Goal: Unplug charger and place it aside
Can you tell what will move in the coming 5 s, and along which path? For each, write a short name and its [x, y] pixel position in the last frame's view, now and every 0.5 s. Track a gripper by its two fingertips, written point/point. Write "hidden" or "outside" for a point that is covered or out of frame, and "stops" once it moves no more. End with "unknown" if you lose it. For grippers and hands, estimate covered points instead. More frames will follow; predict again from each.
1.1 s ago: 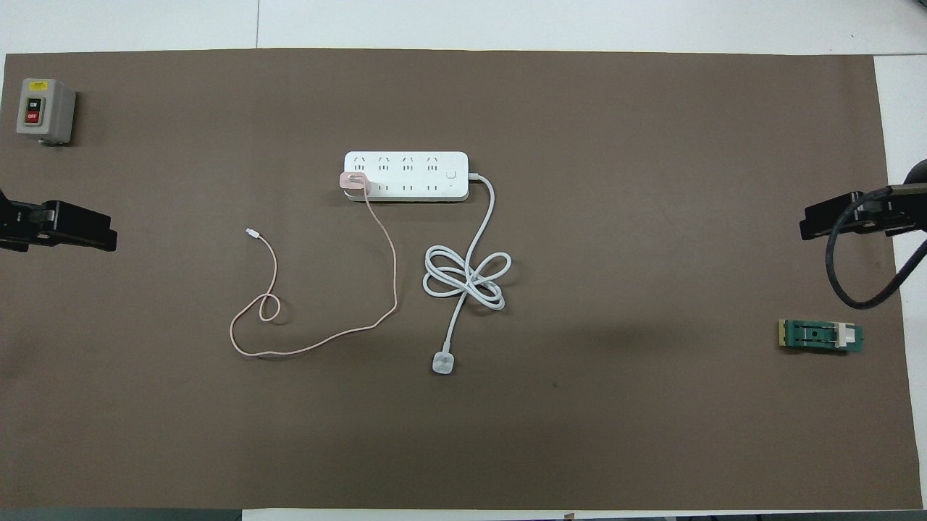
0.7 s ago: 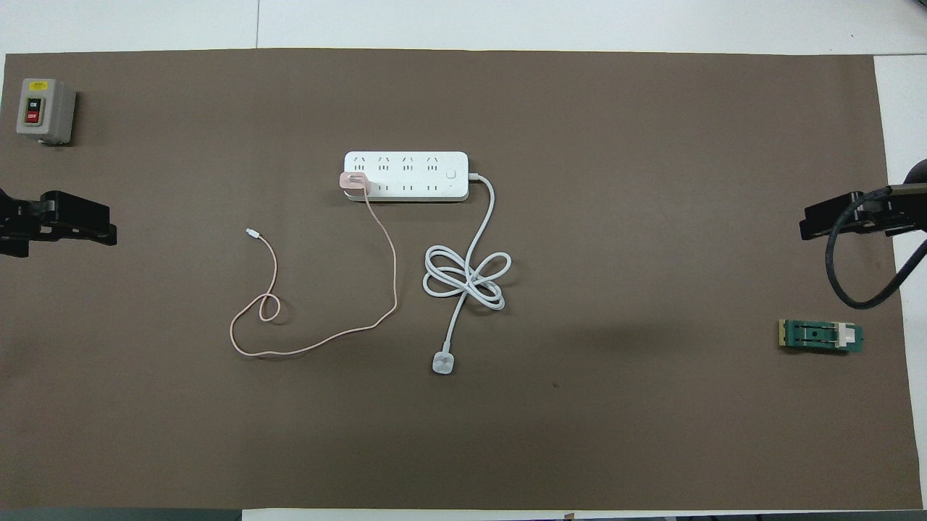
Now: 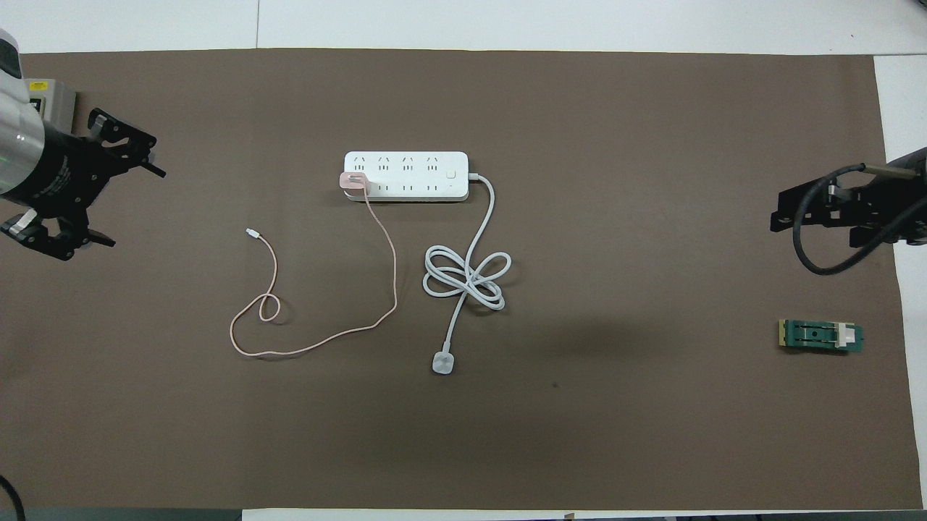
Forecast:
robot's left gripper: [158, 166]/[116, 232] [244, 131]/[240, 193] [323, 141]/[323, 195] [342, 155]/[340, 206] [351, 156]/[349, 205] [353, 162]/[352, 191] [355, 173]/[354, 188] stops
robot's right gripper: [835, 242]/[765, 221] [678, 244]/[631, 196] [563, 225]/[542, 166] [479, 206]/[473, 152] [452, 183]/[451, 133] [436, 181]/[434, 133] [435, 188]/[431, 140] [434, 189]/[429, 141] [434, 196]/[429, 149] [425, 198]/[420, 151] [422, 197]/[418, 152]

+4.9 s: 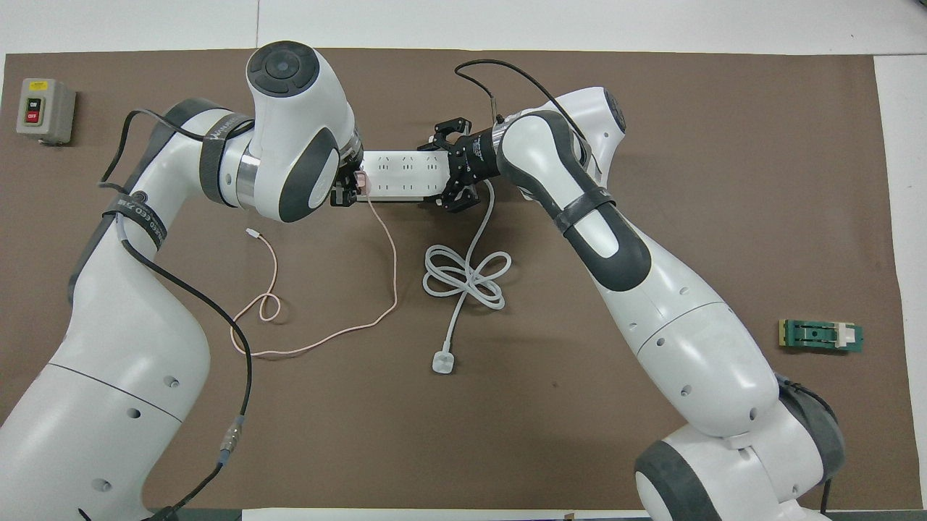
pink charger with cable: [353, 181] [353, 181] [339, 174] [300, 169] [261, 199] [223, 238] [183, 270] [177, 274] stops
robot's left gripper: [355, 173]/[354, 188] [355, 173]/[354, 188] [338, 165]/[335, 182] [307, 160]/[294, 174] [223, 185]/[203, 190] [177, 249]/[162, 252] [193, 261]/[165, 266] [157, 251]/[108, 259] [11, 223]/outside [4, 219]/outside [63, 224]/outside
robot's right gripper: [422, 197]/[418, 152] [422, 197]/[418, 152] [422, 197]/[418, 152] [422, 197]/[418, 152] [421, 197]/[417, 150] [442, 185]/[436, 136] [510, 171]/[499, 119] [604, 167]/[583, 110] [723, 173]/[674, 127] [835, 154]/[765, 139] [904, 164]/[825, 166]

